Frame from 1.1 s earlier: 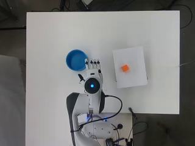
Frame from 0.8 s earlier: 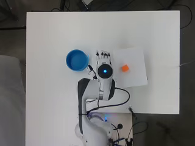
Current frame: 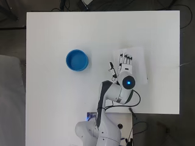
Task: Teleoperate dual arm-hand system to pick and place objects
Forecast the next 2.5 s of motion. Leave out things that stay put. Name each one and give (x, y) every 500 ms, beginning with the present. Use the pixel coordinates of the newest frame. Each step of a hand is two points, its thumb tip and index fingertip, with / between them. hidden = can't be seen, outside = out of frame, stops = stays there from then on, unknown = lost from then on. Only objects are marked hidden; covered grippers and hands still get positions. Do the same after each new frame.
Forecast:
orange cube: hidden hidden (117, 67) (90, 62) (77, 51) hidden
five-fingered robot hand: (110, 63)/(121, 52) (116, 65)/(124, 58) (114, 66)/(117, 62) (87, 62)/(89, 58) (75, 53)/(74, 47) (73, 56)/(71, 46)

